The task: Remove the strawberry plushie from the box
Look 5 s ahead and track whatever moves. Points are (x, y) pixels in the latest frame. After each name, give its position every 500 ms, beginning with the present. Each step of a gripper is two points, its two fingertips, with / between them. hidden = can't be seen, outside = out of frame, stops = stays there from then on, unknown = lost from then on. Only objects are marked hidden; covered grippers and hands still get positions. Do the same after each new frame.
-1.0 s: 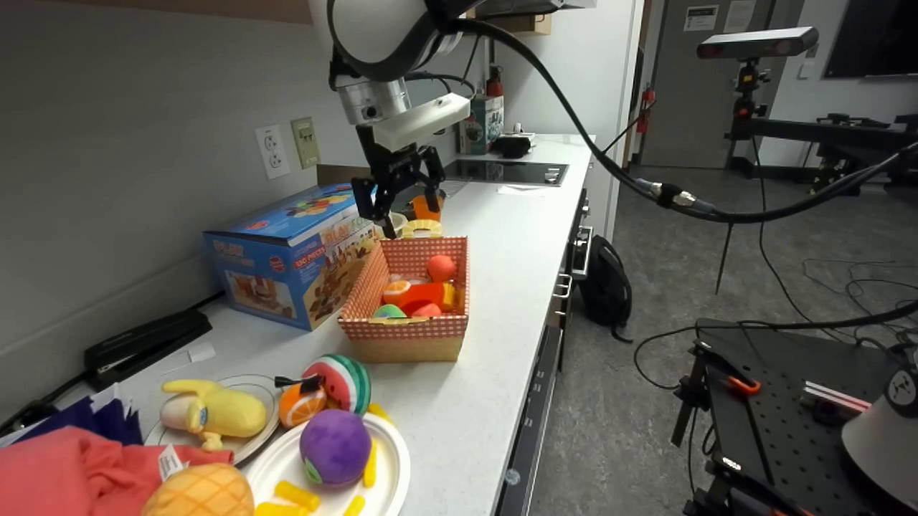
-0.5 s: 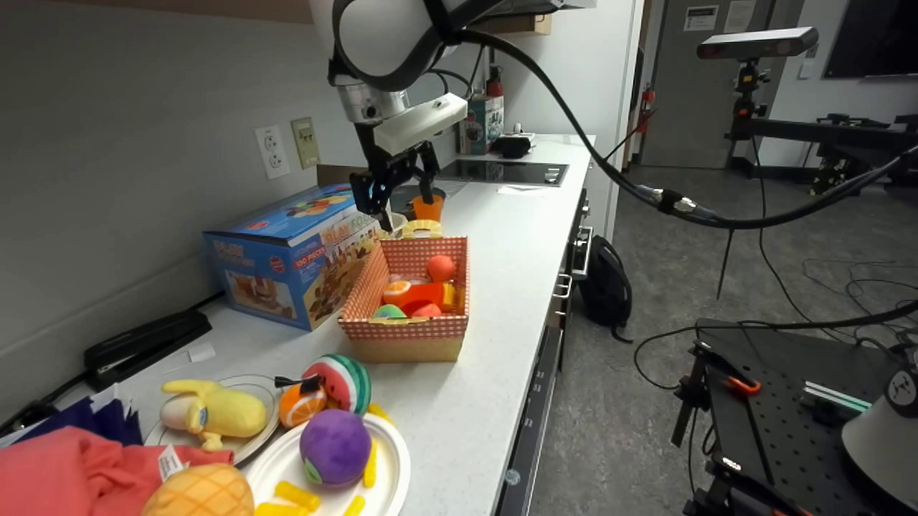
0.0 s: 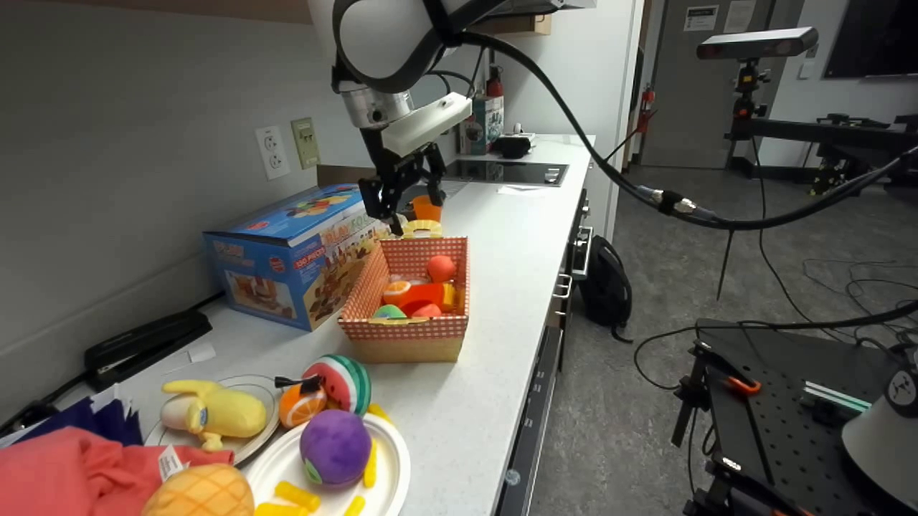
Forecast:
gripper: (436, 204)/(400, 231) (437, 204)/(401, 231) (435, 203)/(400, 230) (467, 175)/(446, 206) (494, 188)/(475, 221) (513, 195)/(489, 232) (517, 192)/(491, 230) (483, 202)/(452, 234) (459, 227)/(428, 256) (460, 247)/(428, 275) (456, 258)/(424, 282)

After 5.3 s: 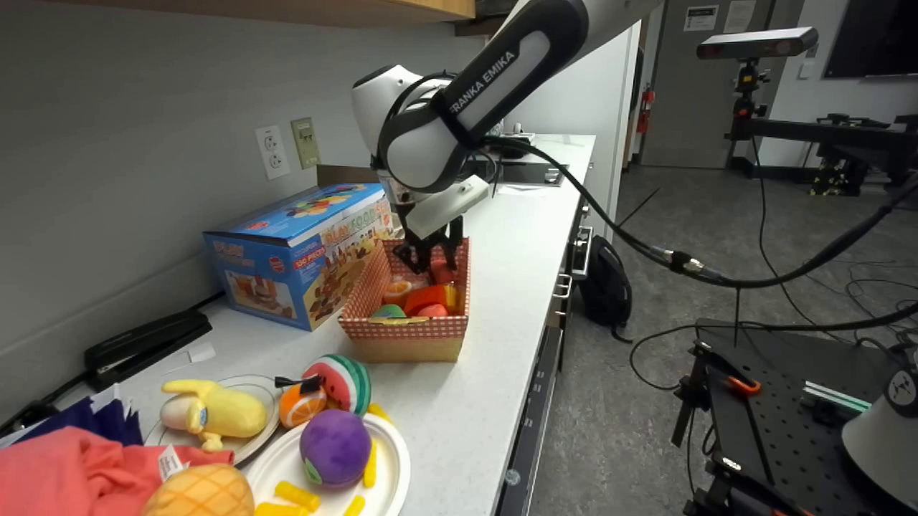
red strawberry plushie: (442, 271) (436, 271) (416, 252) (383, 244) (314, 166) (303, 222) (297, 289) (264, 375) (270, 443) (278, 476) (278, 476)
gripper: (452, 266)/(432, 281) (442, 269)/(441, 269) (422, 248)/(421, 249) (394, 244)/(393, 244) (332, 164)/(330, 164) (321, 201)/(319, 201) (324, 279)/(323, 280) (297, 304)/(295, 306) (299, 288)/(270, 305) (310, 255)/(247, 285) (320, 239)/(259, 265)

